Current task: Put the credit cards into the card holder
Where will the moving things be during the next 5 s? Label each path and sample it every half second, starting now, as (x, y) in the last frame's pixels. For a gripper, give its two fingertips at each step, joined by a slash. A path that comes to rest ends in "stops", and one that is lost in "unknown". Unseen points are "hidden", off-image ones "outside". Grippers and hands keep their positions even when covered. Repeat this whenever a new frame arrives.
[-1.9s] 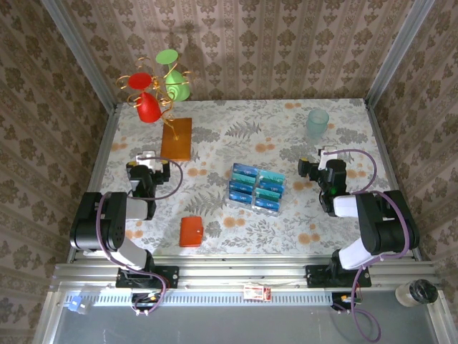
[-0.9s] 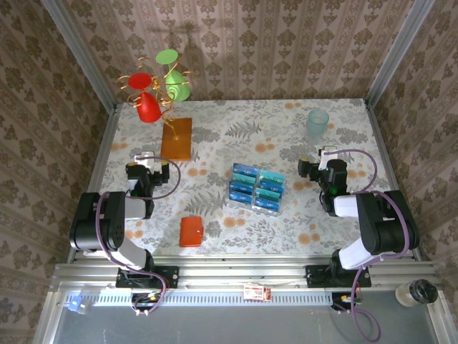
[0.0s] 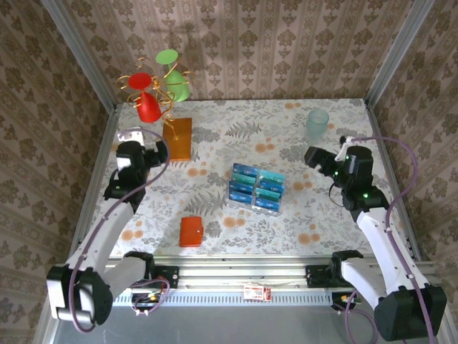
clear rack of blue and teal credit cards: (256, 189) (256, 189) (256, 189) (256, 188) (256, 179) (255, 168) (253, 163) (252, 160) (250, 156) stops
robot's left gripper: (132, 146)/(160, 141) (155, 167)/(182, 163) (156, 167)/(183, 163) (156, 167)/(183, 163) (156, 167)/(183, 164) (156, 167)/(183, 164) (156, 169)/(183, 165) (156, 172)/(183, 168) (155, 180)/(181, 173) (152, 184)/(178, 177) (152, 184)/(178, 177)
robot's right gripper: (310, 149)/(330, 157) (252, 219)/(270, 217) (235, 219)/(255, 217) (231, 216)/(251, 213) (235, 202)/(254, 201) (234, 190)/(253, 190) (222, 178)/(241, 179) (214, 170)/(231, 171) (207, 199)/(220, 200) (202, 227)/(211, 228) (198, 237)/(207, 238)

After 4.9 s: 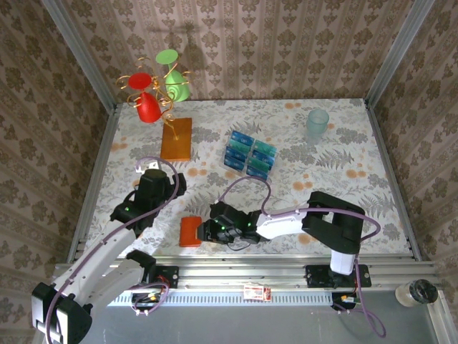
red card holder wallet: (191, 231) (191, 231) (188, 231) (208, 202) (224, 180) (227, 173) (224, 170) (223, 167) (221, 169) (220, 174) (219, 173)
robot's left gripper: (152, 184)/(178, 177) (152, 185)/(178, 178) (152, 186)/(178, 179) (159, 185)/(184, 178) (187, 173)/(209, 169) (206, 165)/(222, 159) (216, 158)/(227, 153) (219, 156)/(225, 153) (222, 157)/(223, 156) (219, 162)/(220, 162) (218, 161)/(219, 160)
robot's right gripper: (199, 235)/(207, 236) (197, 238)/(204, 240) (196, 239)/(198, 239) (208, 218)/(208, 218) (235, 183)/(235, 183) (234, 179)/(234, 179) (232, 176)/(232, 176) (231, 176)/(231, 176) (235, 175)/(239, 178) (235, 170)/(248, 172) (223, 174)/(235, 175)

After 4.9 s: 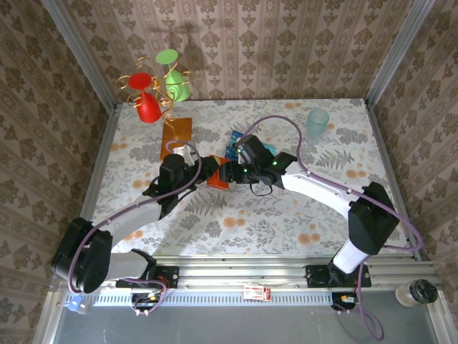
red card holder wallet: (219, 173) (219, 176) (221, 172) (222, 162) (222, 152) (223, 149) (224, 150) (225, 147) (227, 146) (230, 157) (235, 172)
robot's left gripper: (218, 160)/(219, 160) (218, 164)/(219, 163) (220, 160)/(221, 160) (219, 153)/(219, 153) (216, 140)/(216, 139) (216, 139)/(216, 138) (217, 140)/(217, 139) (218, 138)/(218, 137) (219, 136)/(219, 135) (217, 148)/(217, 139) (199, 156)/(213, 145)
robot's right gripper: (223, 174)/(236, 175) (229, 177)/(233, 177) (252, 184)/(253, 185) (246, 181)/(258, 185) (241, 165)/(247, 171) (235, 161)/(239, 166) (234, 160)/(239, 166) (234, 155)/(237, 160) (233, 154)/(234, 155) (238, 162)/(238, 162) (245, 179)/(245, 179)

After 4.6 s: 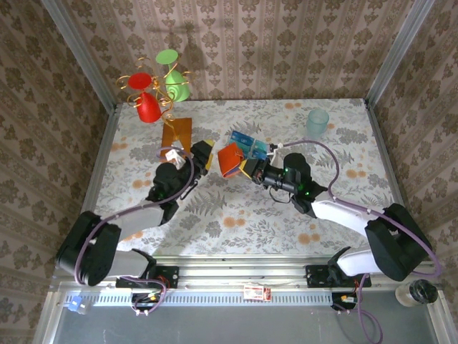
red card holder wallet: (230, 160) (237, 175) (241, 184) (242, 185) (243, 189) (244, 193) (245, 198) (246, 202) (244, 209) stops
robot's left gripper: (212, 153)/(213, 142) (199, 157)/(217, 148) (218, 169)/(242, 175) (221, 173)/(245, 184) (213, 172)/(238, 183) (205, 184)/(229, 194) (207, 190)/(230, 201) (212, 193)/(235, 205) (212, 192)/(234, 204) (212, 195)/(229, 204) (220, 197)/(230, 203)
robot's right gripper: (240, 165)/(240, 165) (246, 183)/(246, 183) (247, 186)/(247, 186) (248, 188)/(248, 188) (249, 191)/(249, 191) (250, 193)/(250, 193) (253, 198)/(253, 198) (254, 203)/(254, 203) (250, 211)/(250, 211) (256, 213)/(256, 213) (258, 213)/(258, 213)

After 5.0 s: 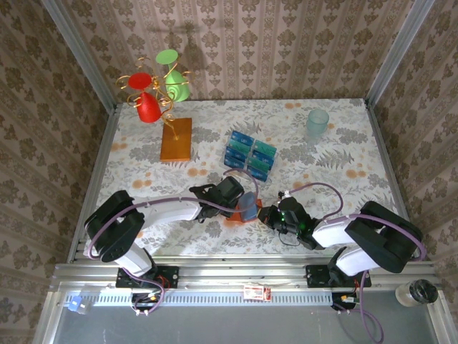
red card holder wallet: (243, 209) (243, 208) (242, 208) (241, 208) (240, 207) (239, 207) (238, 211) (236, 208) (232, 203) stops
robot's left gripper: (220, 197)/(231, 203) (223, 199)/(226, 201) (224, 197)/(230, 199) (225, 198)/(230, 200) (226, 196)/(230, 199) (223, 193)/(229, 197) (210, 197)/(225, 205) (210, 195)/(224, 201) (205, 189)/(220, 194) stops
robot's right gripper: (258, 213)/(258, 213) (259, 214)/(259, 214) (258, 214)/(258, 214) (259, 208)/(263, 211) (261, 198)/(262, 198) (246, 203)/(246, 203) (250, 206)/(250, 206) (253, 209)/(253, 209) (250, 203)/(250, 203) (244, 197)/(247, 198) (244, 193)/(255, 193)

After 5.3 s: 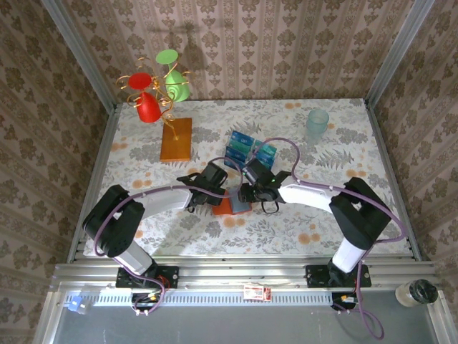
robot's left gripper: (203, 188)/(217, 193) (203, 187)/(217, 193) (203, 189)/(217, 195) (204, 191)/(218, 197) (204, 191)/(218, 197) (204, 191)/(218, 197) (204, 191)/(218, 197) (206, 189)/(221, 192) (204, 201)/(218, 204) stops
robot's right gripper: (243, 194)/(254, 193) (254, 195)/(254, 195) (264, 205)/(264, 205) (262, 201)/(266, 203) (261, 194)/(262, 195) (237, 202)/(237, 202) (232, 206)/(232, 206) (232, 206)/(232, 206) (233, 205)/(233, 205) (245, 204)/(245, 204) (248, 204)/(248, 204)

